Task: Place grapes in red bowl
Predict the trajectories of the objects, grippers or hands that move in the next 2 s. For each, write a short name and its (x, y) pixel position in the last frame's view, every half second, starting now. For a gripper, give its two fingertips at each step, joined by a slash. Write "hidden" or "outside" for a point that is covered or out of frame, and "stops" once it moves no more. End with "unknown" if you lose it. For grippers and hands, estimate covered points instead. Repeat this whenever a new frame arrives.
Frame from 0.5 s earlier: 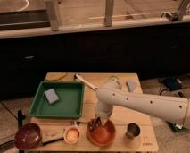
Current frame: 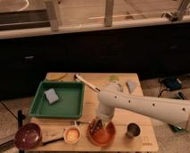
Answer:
bunch of dark grapes: (96, 125) (100, 132) (102, 133) (103, 133) (103, 133)
robot's right gripper: (109, 133)/(92, 119) (112, 136)/(93, 121) (113, 136)/(94, 121) (114, 135)/(95, 120) (114, 134)/(95, 120)

